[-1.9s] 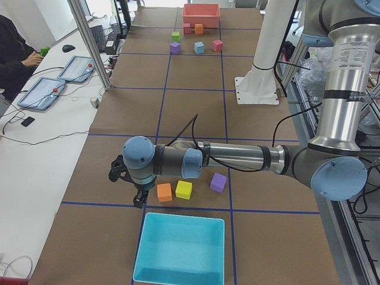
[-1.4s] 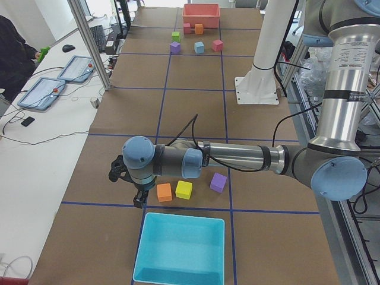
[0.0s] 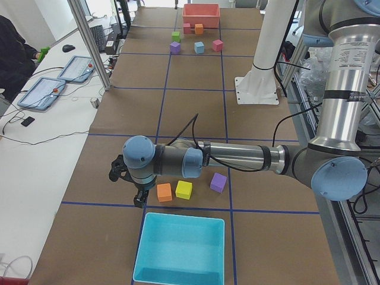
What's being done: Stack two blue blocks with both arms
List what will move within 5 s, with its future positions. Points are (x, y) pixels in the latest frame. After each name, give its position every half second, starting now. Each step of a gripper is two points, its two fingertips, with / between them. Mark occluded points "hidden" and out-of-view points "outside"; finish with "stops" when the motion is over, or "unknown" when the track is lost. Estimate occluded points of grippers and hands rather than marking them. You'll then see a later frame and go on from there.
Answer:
robot's right gripper: (176, 9)/(175, 4) (180, 26)/(179, 21) (188, 41)/(187, 34) (196, 44)/(193, 38) (200, 46)/(196, 40) (201, 48)/(196, 42) (201, 48)/(196, 42) (200, 50)/(196, 44) (200, 51)/(196, 45) stops

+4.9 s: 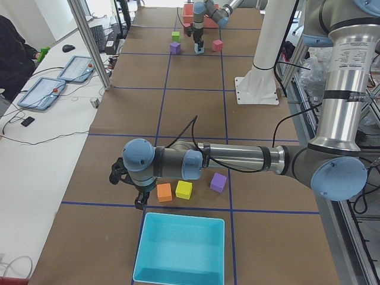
light blue block: (199, 48) (197, 49) (195, 51) (192, 57) (190, 68) (187, 78) (189, 82) (190, 87) stops
robot's right gripper: (200, 51)/(197, 47) (200, 52)/(197, 48) (195, 55)/(192, 51) (189, 62)/(188, 57) (185, 70)/(185, 65) (186, 82)/(186, 77) (187, 89)/(188, 84) (189, 90)/(189, 85) (189, 90)/(189, 85) (189, 91)/(189, 83) (185, 87)/(185, 78)

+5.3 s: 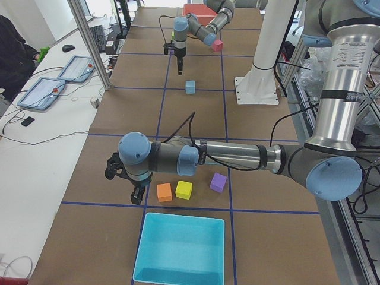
robot's left gripper: (141, 199)/(149, 178) (131, 168)/(139, 149) (140, 149)/(148, 133) (145, 153)/(153, 139) (147, 157)/(155, 143) (148, 158)/(156, 144) (154, 159)/(161, 145) (157, 163)/(164, 149) (159, 163)/(167, 150) stops
robot's right gripper: (180, 76)/(180, 68) (170, 41)/(170, 35) (170, 5)/outside outside outside stops

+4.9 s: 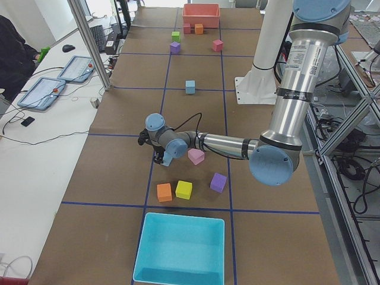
light blue block: (164, 157) (164, 156) (170, 133) (177, 107) (183, 83) (185, 76) (187, 73) (186, 76) (188, 78) stops
robot's left gripper: (161, 163)/(167, 153) (161, 162)/(166, 153) (157, 147)/(162, 138) (166, 108)/(168, 100) (183, 88)/(183, 81) (188, 79)/(187, 72) (186, 79)/(186, 72) (186, 83)/(186, 76) (189, 83)/(189, 77) stops

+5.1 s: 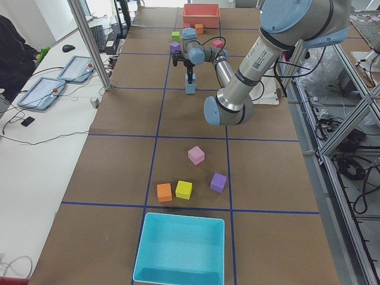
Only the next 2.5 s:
robot's left gripper: (190, 84)/(190, 75) (189, 80)/(190, 70) (172, 90)/(175, 78) (158, 126)/(165, 112) (154, 163)/(162, 146) (149, 189)/(158, 170)

